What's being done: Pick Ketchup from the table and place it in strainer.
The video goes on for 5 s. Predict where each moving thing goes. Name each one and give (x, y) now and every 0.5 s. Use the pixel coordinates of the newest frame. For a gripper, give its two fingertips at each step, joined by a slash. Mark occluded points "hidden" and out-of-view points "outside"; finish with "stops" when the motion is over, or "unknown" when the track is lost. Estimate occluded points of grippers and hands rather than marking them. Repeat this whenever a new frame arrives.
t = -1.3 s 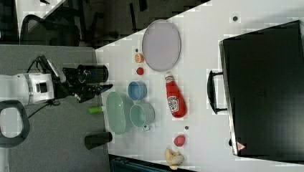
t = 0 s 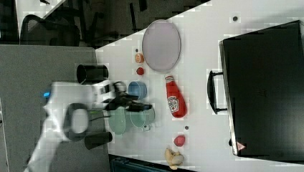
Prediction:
red ketchup bottle: (175, 97) (175, 97) (175, 97) (175, 97) (171, 99) (160, 102) (137, 107) (113, 112) (105, 114) (115, 114) (120, 112)
robot gripper: (152, 106)/(138, 98) (163, 105)/(150, 98) (175, 103)/(163, 97) (184, 102)/(173, 97) (181, 105)/(169, 100) (170, 109)/(159, 104) (146, 113)/(136, 109) (123, 118)/(113, 115) (114, 120)/(105, 118) (121, 120)/(111, 118) (115, 116)/(104, 114)

